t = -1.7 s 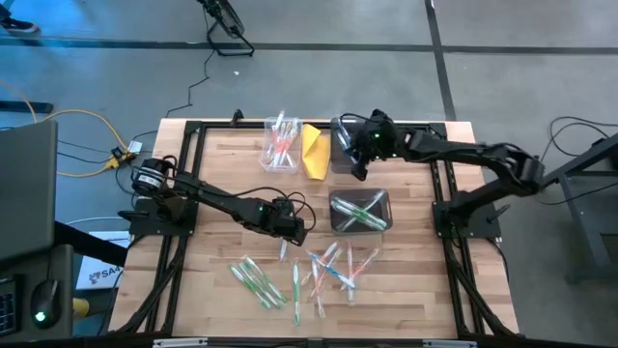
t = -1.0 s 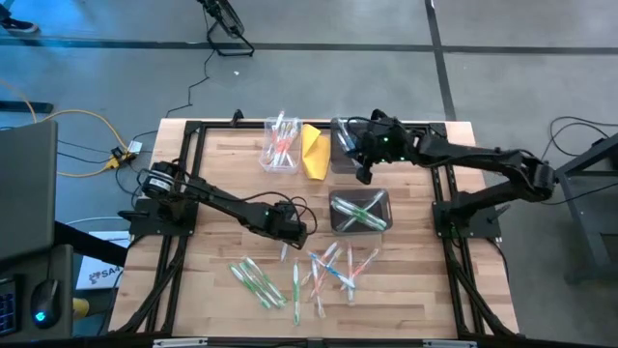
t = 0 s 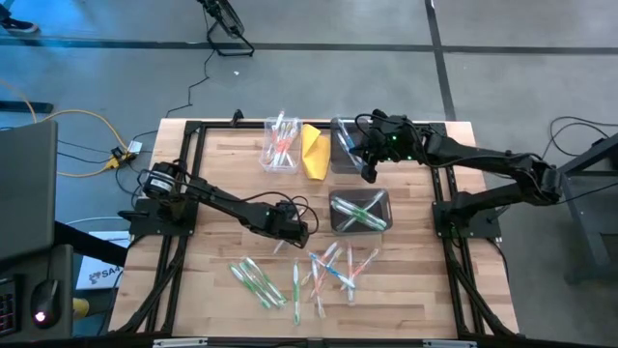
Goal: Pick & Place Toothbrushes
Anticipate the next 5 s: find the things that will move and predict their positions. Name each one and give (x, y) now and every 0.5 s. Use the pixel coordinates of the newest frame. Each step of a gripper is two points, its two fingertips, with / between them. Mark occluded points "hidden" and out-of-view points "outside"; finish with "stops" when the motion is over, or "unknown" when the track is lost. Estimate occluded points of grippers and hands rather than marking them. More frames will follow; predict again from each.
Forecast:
white wrapped toothbrush: (289, 231) (287, 219) (285, 187) (287, 153) (289, 130) (289, 136) (289, 140) (289, 140) (290, 143) stops
robot's left gripper: (288, 231)/(288, 232) (290, 227)/(290, 227) (291, 191)/(292, 191) (298, 144)/(298, 145) (296, 124)/(297, 124) (297, 132)/(297, 132) (294, 137)/(295, 137) (293, 137)/(298, 139) (295, 140)/(302, 142) (299, 137)/(306, 140) (303, 146)/(309, 151)

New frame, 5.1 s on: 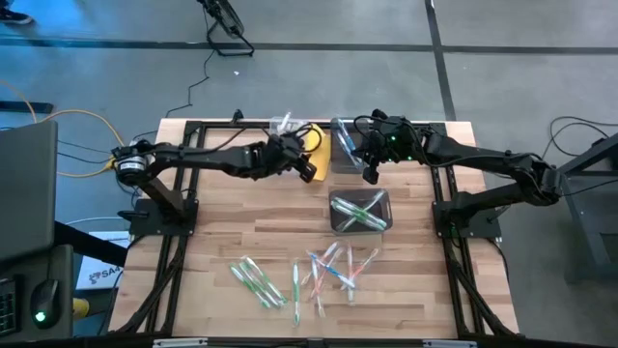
robot's left gripper: (305, 149)/(311, 154) (305, 151)/(311, 156) (307, 152)/(313, 158) (310, 159)/(314, 166) (304, 177)/(304, 178) (301, 196)/(301, 196) (294, 205)/(294, 205) (295, 205)/(295, 205) (292, 207)/(292, 207) stops
robot's right gripper: (351, 153)/(351, 153) (351, 153)/(351, 153) (351, 153)/(351, 153) (353, 155)/(353, 155) (358, 164)/(358, 164) (351, 192)/(351, 192) (349, 220)/(349, 220) (340, 224)/(340, 223) (341, 251)/(341, 250) (337, 271)/(338, 268) (341, 281)/(341, 269)

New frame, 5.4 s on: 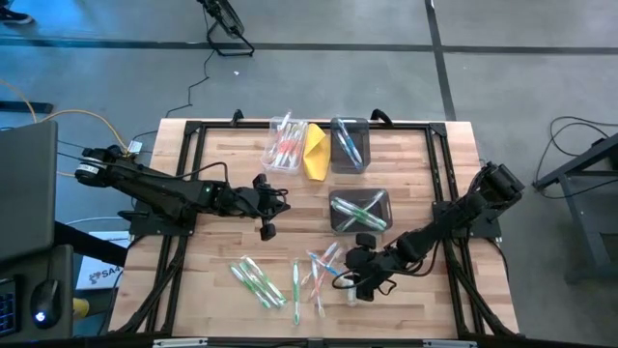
blue wrapped toothbrush: (331, 270) (333, 270) (333, 272) (332, 269) (332, 246) (338, 194) (340, 161) (338, 140) (346, 139) stops
robot's left gripper: (290, 207)/(290, 207) (290, 207)/(290, 207) (290, 207)/(290, 207) (289, 207)/(289, 207) (291, 207)/(291, 207) (289, 207)/(289, 207) (287, 194)/(287, 194) (286, 170)/(286, 170) (284, 162)/(284, 162) stops
robot's right gripper: (344, 277)/(345, 266) (339, 280)/(340, 269) (340, 281)/(340, 273) (339, 278)/(339, 276) (343, 256)/(343, 255) (348, 202)/(349, 201) (341, 164)/(342, 163) (343, 145)/(344, 144) (350, 143)/(351, 143) (353, 146)/(355, 145) (350, 145)/(357, 140)

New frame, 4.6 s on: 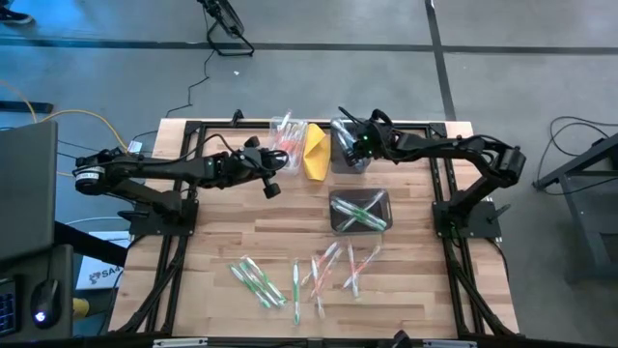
robot's right gripper: (354, 145)/(358, 142) (349, 143)/(356, 138) (355, 144)/(360, 136) (355, 194)/(355, 183) (358, 233)/(359, 226) (351, 255)/(352, 254) (352, 255)/(352, 254) (350, 257)/(351, 255) (346, 252)/(353, 246) (348, 258)/(355, 254) (350, 258)/(351, 257)

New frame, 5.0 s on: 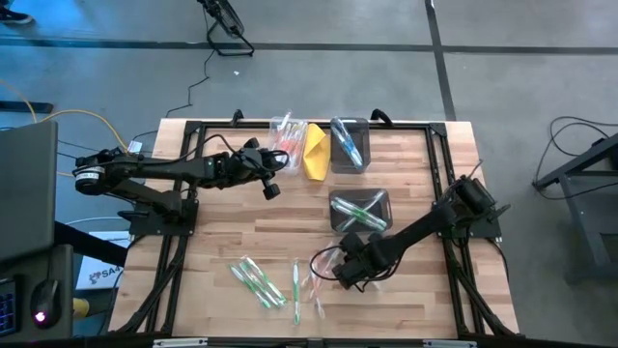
white wrapped toothbrush: (354, 267) (353, 246) (346, 189) (340, 153) (341, 141) (334, 143) (329, 142) (317, 147) (308, 146) stops
robot's left gripper: (283, 164)/(283, 164) (283, 163)/(283, 163) (283, 163)/(283, 163) (285, 156)/(285, 156) (297, 144)/(297, 144) (303, 136)/(303, 136) (304, 137)/(306, 143) (310, 139)/(311, 152) (310, 142)/(312, 155) (311, 146)/(311, 151) (311, 148)/(311, 149)
robot's right gripper: (350, 258)/(351, 257) (343, 239)/(344, 238) (334, 185)/(335, 184) (328, 147)/(328, 146) (329, 134)/(329, 133) (322, 139)/(322, 138) (317, 137)/(317, 136) (306, 144)/(305, 143) (297, 143)/(297, 142) stops

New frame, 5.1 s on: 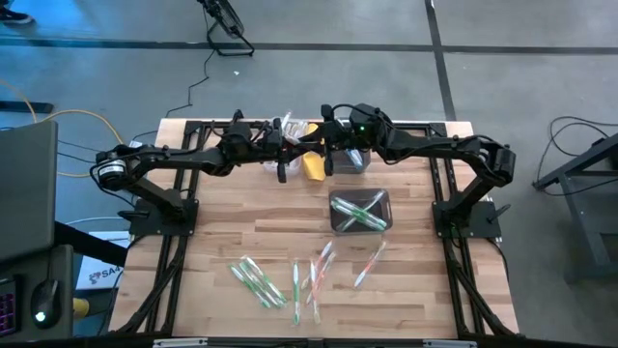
white wrapped toothbrush: (307, 146) (307, 146) (307, 147) (298, 145) (286, 140) (279, 136) (276, 133) (272, 130) (277, 139) stops
robot's left gripper: (311, 148)/(311, 149) (311, 150)/(311, 150) (310, 150)/(311, 151) (307, 146)/(307, 147) (289, 141)/(290, 142) (285, 139)/(285, 140) (277, 130)/(278, 130) (275, 128)/(276, 128) (278, 137)/(279, 138) stops
robot's right gripper: (297, 142)/(297, 141) (297, 144)/(297, 141) (304, 151)/(305, 135) (328, 158)/(329, 143) (341, 157)/(343, 146) (343, 157)/(344, 148) (343, 156)/(345, 149) (343, 156)/(344, 150) stops

